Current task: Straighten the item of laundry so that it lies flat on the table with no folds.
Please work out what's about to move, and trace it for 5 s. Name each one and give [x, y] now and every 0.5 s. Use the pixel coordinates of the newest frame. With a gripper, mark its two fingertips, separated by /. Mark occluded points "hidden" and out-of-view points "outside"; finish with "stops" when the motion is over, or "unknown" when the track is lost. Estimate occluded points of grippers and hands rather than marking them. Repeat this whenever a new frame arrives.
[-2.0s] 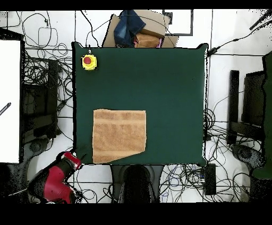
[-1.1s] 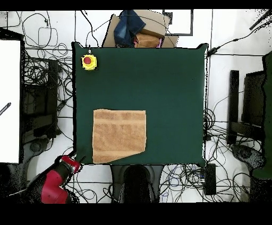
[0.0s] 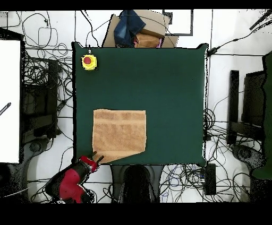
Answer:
robot gripper: [96, 152]/[103, 156] [97, 148]/[105, 152] [96, 143]/[103, 147] [97, 138]/[105, 142] [98, 135]/[106, 137] [99, 135]/[107, 135] stops

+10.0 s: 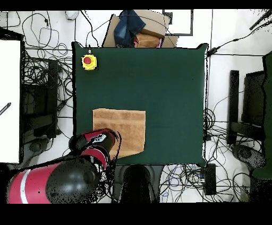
tan towel: [119, 134] [119, 134] [119, 134] [119, 134] [119, 134] [119, 133] [118, 130] [113, 122] [104, 108] [102, 109] [101, 112]
robot gripper: [101, 135]/[104, 135] [101, 135]/[104, 135] [100, 135]/[104, 135] [100, 135]/[104, 135] [100, 134]/[104, 135] [100, 134]/[104, 135] [99, 129]/[102, 130] [96, 118]/[99, 120] [87, 101]/[90, 102] [84, 101]/[87, 103] [83, 107]/[87, 107]

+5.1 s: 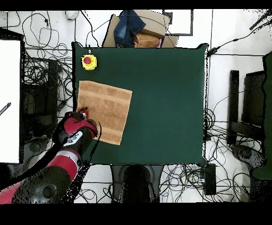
tan towel: [101, 112] [101, 112] [102, 113] [105, 115] stops
robot gripper: [83, 108]/[87, 108] [83, 108]/[91, 108] [85, 110]/[95, 110] [91, 115]/[101, 116] [93, 120]/[103, 121] [89, 122]/[99, 124] [83, 123]/[92, 124] [80, 123]/[90, 123] [83, 122]/[93, 123] stops

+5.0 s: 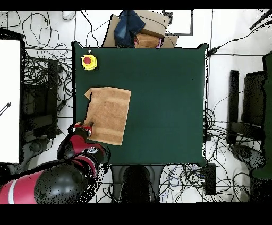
robot gripper: [83, 121]/[93, 122] [81, 123]/[91, 124] [77, 121]/[87, 122] [74, 117]/[84, 119] [78, 113]/[88, 115] [86, 110]/[96, 112] [89, 110]/[99, 112] [91, 110]/[101, 112] [98, 111]/[108, 112] [104, 110]/[114, 111] [104, 112]/[114, 112]

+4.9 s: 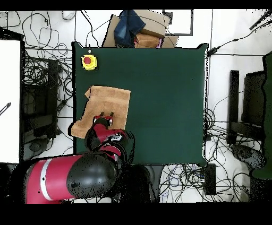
robot gripper: [103, 112]/[113, 112] [108, 112]/[118, 112] [113, 111]/[123, 112] [115, 109]/[125, 110] [121, 109]/[131, 109] [125, 107]/[134, 108] [125, 106]/[134, 106] stops

